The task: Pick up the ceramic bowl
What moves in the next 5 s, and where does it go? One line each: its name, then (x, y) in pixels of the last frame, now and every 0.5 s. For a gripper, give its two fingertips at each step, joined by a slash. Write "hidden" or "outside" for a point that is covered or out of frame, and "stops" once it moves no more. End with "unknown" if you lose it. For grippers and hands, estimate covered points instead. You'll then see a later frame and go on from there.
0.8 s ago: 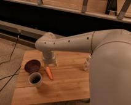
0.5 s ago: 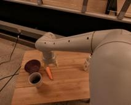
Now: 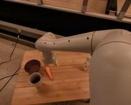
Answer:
robot's right gripper: (45, 70)/(58, 68) (45, 70)/(58, 68) (45, 70)/(58, 68) (45, 70)/(58, 68) (45, 70)/(58, 68) (45, 70)/(58, 68) (45, 70)/(58, 68) (45, 70)/(58, 68) (45, 70)/(58, 68) (45, 70)/(57, 68) (42, 67)/(54, 64)

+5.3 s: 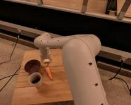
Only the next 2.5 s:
robot's right gripper: (42, 65)/(53, 63) (38, 67)/(48, 64) (37, 68)/(47, 65) (40, 68)/(45, 67) (42, 66)/(42, 65) (41, 64)/(42, 63)

